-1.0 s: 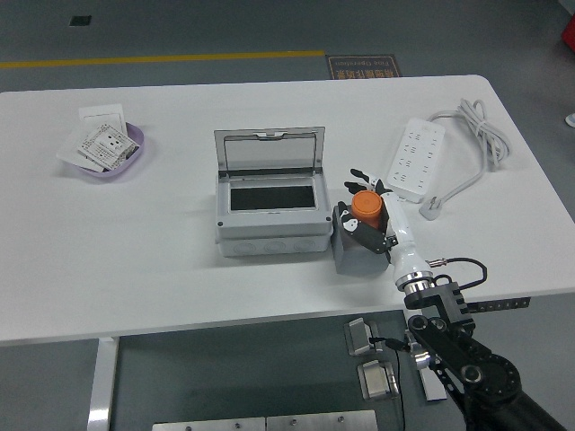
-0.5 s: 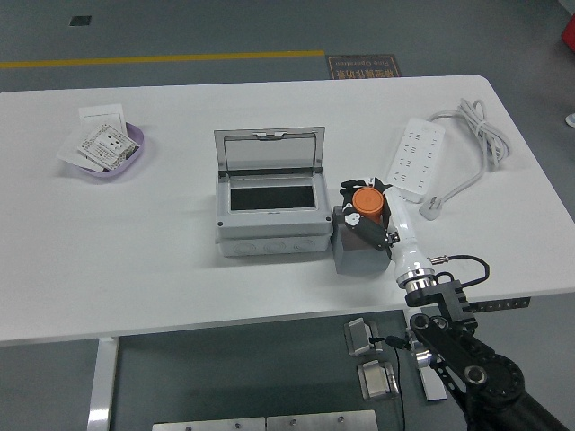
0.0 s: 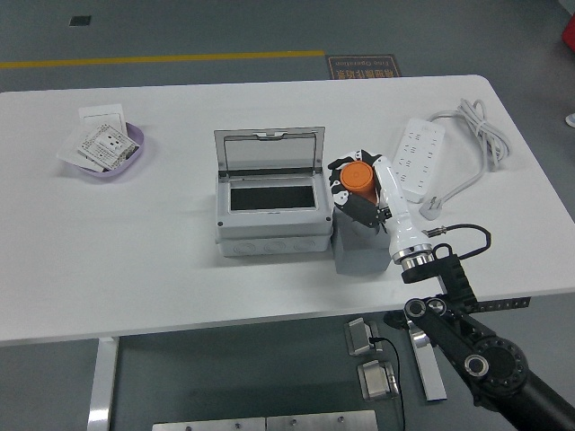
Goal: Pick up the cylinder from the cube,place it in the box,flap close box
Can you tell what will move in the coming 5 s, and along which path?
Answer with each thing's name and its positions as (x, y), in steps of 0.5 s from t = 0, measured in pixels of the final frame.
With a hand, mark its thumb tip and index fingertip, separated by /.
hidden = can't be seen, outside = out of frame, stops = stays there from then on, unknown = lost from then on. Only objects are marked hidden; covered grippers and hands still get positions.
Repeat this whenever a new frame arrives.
orange cylinder: (359, 181) (299, 182) (278, 180) (283, 181) (274, 189) hidden hidden hidden hidden hidden hidden
transparent hinged box lid: (270, 150) (270, 150) (270, 150) (270, 150) (270, 150) (270, 150) (270, 150) (270, 150) (269, 155) (270, 174) (272, 191)
white and black robot hand: (334, 184)/(329, 167) (280, 192)/(272, 177) (260, 192)/(252, 179) (264, 192)/(259, 178) (240, 194)/(252, 163) (227, 196)/(241, 161) (245, 114)/(261, 75) (256, 113)/(266, 77) (251, 145)/(268, 113) (247, 175)/(259, 140) (262, 187)/(273, 152)
human hand on the left: outside outside outside outside outside (22, 86)/(13, 91) (110, 78)/(99, 88) (136, 44)/(134, 50) (147, 54)/(146, 62) (143, 49)/(143, 56) (144, 49)/(142, 57)
human hand on the right: outside outside outside outside outside outside (248, 110)/(259, 123) (256, 141)/(259, 165) (256, 138)/(260, 163) (256, 137)/(259, 161) (202, 109)/(202, 126)

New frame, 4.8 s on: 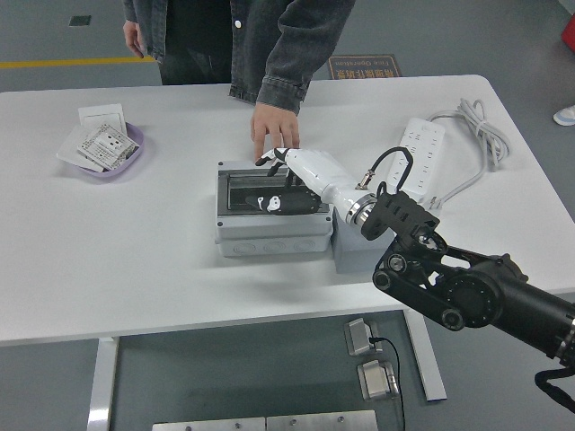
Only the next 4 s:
white and black robot hand: (246, 199)/(256, 163) (285, 170)/(297, 136) (409, 146)/(422, 127) (454, 139)/(444, 129) (483, 133)/(459, 129) (488, 134)/(464, 132) (503, 128)/(478, 126) (512, 124)/(486, 122) (515, 120)/(492, 119)
human hand on the right: (253, 138)/(258, 162) (125, 65)/(118, 72) outside outside outside outside outside outside outside

